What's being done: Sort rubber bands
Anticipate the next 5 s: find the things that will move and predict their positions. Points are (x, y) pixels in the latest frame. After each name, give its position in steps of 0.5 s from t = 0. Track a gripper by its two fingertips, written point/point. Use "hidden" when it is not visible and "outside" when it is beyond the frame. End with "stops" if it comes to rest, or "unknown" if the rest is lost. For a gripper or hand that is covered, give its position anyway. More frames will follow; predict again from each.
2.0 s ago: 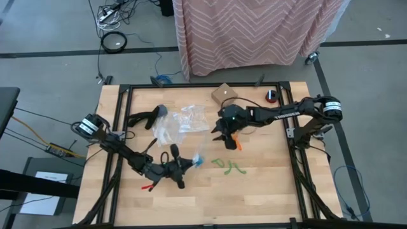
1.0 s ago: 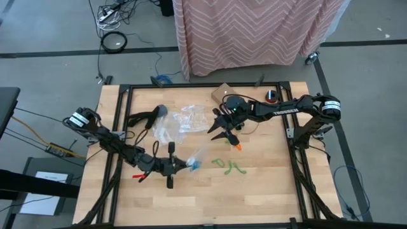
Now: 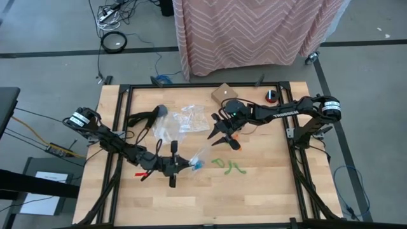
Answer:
clear plastic bag with blue rubber bands: (200, 158) (200, 158) (199, 156) (195, 149) (193, 143) (191, 139) (190, 139) (192, 139) (191, 137) stops
robot's left gripper: (194, 164)/(194, 164) (195, 165)/(195, 165) (196, 165)/(196, 165) (194, 151)/(195, 152) (192, 146)/(193, 149) (189, 143)/(191, 149) (182, 140)/(186, 146) (182, 140)/(186, 146) (182, 143)/(183, 146) (171, 136)/(173, 138) (172, 138)/(174, 142)
robot's right gripper: (212, 145)/(208, 140) (211, 144)/(209, 141) (208, 141)/(208, 141) (204, 132)/(204, 132) (205, 132)/(205, 132) (205, 130)/(205, 130) stops

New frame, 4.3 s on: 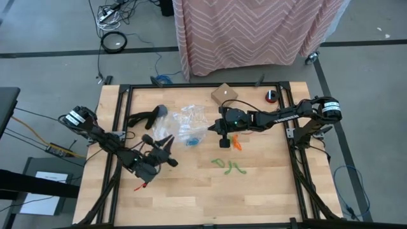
robot's right gripper: (208, 129)/(208, 129) (208, 129)/(208, 129) (207, 130)/(207, 130) (207, 130)/(207, 130) (207, 131)/(207, 131) (207, 131)/(207, 131) (207, 131)/(207, 131) (208, 132)/(208, 130) (200, 133)/(200, 123) (186, 137)/(184, 127) (185, 143)/(182, 133)

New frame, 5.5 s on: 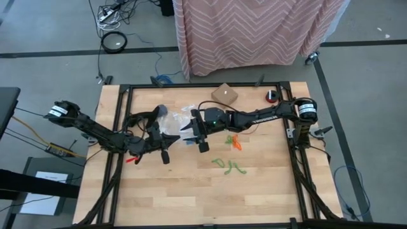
robot's right gripper: (183, 140)/(181, 131) (183, 139)/(181, 132) (183, 139)/(182, 133) (183, 137)/(183, 136) (184, 139)/(184, 136) (185, 139)/(184, 137) (185, 139)/(184, 137) (185, 138)/(185, 138) (188, 136)/(188, 136) (185, 137)/(185, 137) (184, 136)/(184, 136)

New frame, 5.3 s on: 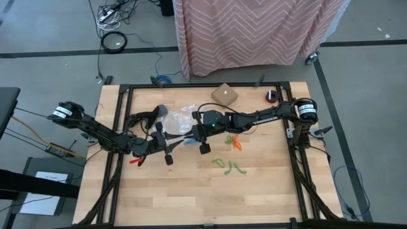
robot's left gripper: (183, 136)/(184, 140) (184, 139)/(184, 139) (181, 136)/(181, 136) (180, 137)/(181, 139) (180, 134)/(182, 139) (181, 135)/(182, 138) (180, 134)/(181, 135) (179, 132)/(179, 132) (181, 137)/(182, 140) stops

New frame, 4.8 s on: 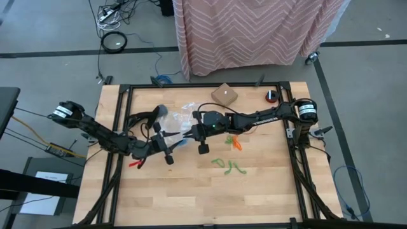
robot's left gripper: (180, 133)/(183, 140) (183, 136)/(183, 136) (182, 134)/(182, 134) (181, 132)/(181, 132) (181, 132)/(181, 132) (183, 135)/(183, 135) (183, 135)/(183, 135) (184, 134)/(184, 134) (185, 133)/(185, 133) (186, 134)/(186, 134) (175, 134)/(175, 134)
robot's right gripper: (183, 137)/(183, 137) (183, 137)/(183, 137) (184, 135)/(184, 135) (188, 135)/(188, 135) (186, 135)/(185, 128) (184, 135)/(183, 129) (183, 134)/(183, 133) (187, 132)/(187, 131) (193, 130)/(193, 129) (197, 131)/(197, 128) (200, 129)/(199, 124)

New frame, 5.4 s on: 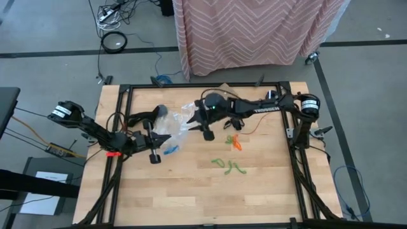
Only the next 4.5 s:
robot's right gripper: (189, 131)/(187, 125) (185, 138)/(182, 130) (184, 138)/(181, 130) (183, 135)/(182, 132) (183, 134)/(183, 134) (186, 133)/(186, 133) (192, 130)/(192, 130) (197, 128)/(197, 127) (194, 134)/(192, 127) (189, 138)/(187, 131)

